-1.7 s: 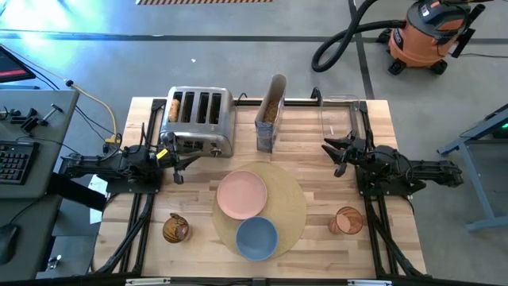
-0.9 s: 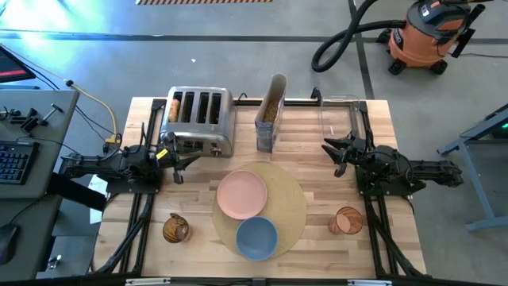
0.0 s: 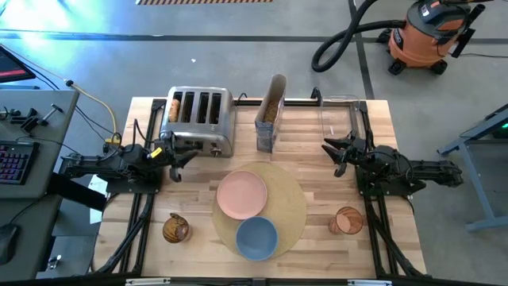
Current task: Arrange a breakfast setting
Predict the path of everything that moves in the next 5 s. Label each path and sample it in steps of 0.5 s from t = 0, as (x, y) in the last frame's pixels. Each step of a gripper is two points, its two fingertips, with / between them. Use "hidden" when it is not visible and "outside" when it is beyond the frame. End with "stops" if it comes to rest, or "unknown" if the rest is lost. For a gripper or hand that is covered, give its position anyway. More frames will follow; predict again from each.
robot's left gripper: (197, 148)/(198, 152) (197, 147)/(198, 152) (197, 147)/(198, 152) (196, 144)/(198, 154) (180, 118)/(185, 125) (166, 99)/(175, 104) (161, 88)/(171, 92) (168, 91)/(177, 95) (166, 98)/(175, 101) (167, 103)/(176, 106) (169, 106)/(178, 109)

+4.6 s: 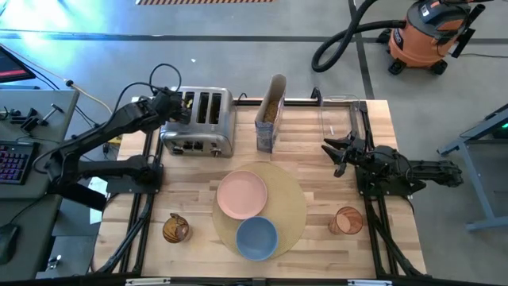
bagel half: hidden hidden hidden hidden hidden hidden (173, 100) (175, 94) (192, 104) (208, 128) (222, 149)
robot's left gripper: (168, 104)/(177, 106) (169, 107)/(178, 110) (172, 108)/(176, 110) (172, 108)/(176, 109) (173, 106)/(176, 108) (170, 104)/(173, 105) (165, 101)/(168, 102) (169, 93)/(172, 94) (188, 99)/(189, 102) (204, 125)/(205, 128) (219, 149)/(219, 153)

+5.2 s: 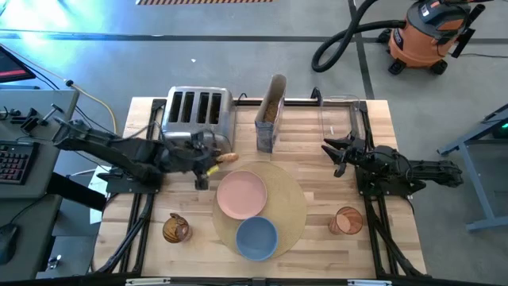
bagel half: (227, 158) (232, 176) (235, 180) (237, 183) (238, 184) (238, 185) stops
robot's left gripper: (222, 157)/(222, 161) (230, 176)/(230, 179) (237, 184)/(237, 186) (239, 185)/(239, 187) (239, 185)/(239, 188) (239, 186)/(239, 192) (243, 192)/(242, 199) (242, 188)/(241, 196) (236, 176)/(235, 183) (226, 157)/(227, 165) (213, 144)/(215, 154)

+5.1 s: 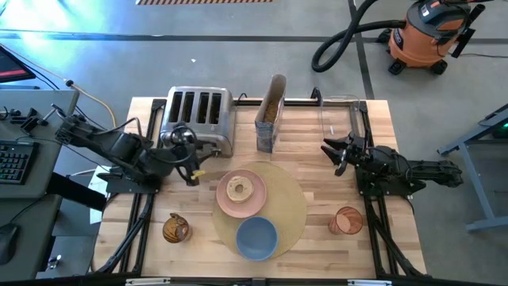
robot's right gripper: (321, 146)/(323, 141) (320, 150)/(324, 138) (323, 144)/(326, 135) (333, 130)/(335, 125) (342, 125)/(343, 118) (348, 110)/(360, 101) (346, 105)/(361, 93) (338, 111)/(349, 98) (339, 120)/(349, 108) (338, 128)/(346, 116) (337, 130)/(345, 119)

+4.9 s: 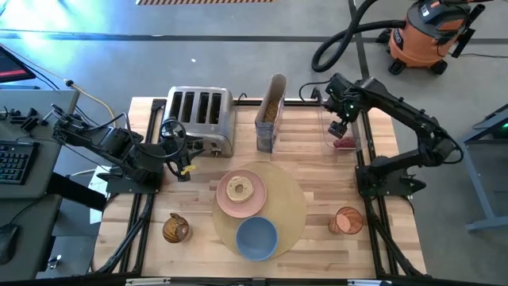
robot's right gripper: (336, 130)/(344, 118) (341, 131)/(350, 118) (339, 131)/(348, 116) (344, 145)/(351, 131) (349, 151)/(356, 138) (343, 149)/(351, 136) (344, 150)/(352, 138) (345, 150)/(351, 137) (348, 154)/(354, 141) (346, 151)/(353, 140) (346, 149)/(354, 139)

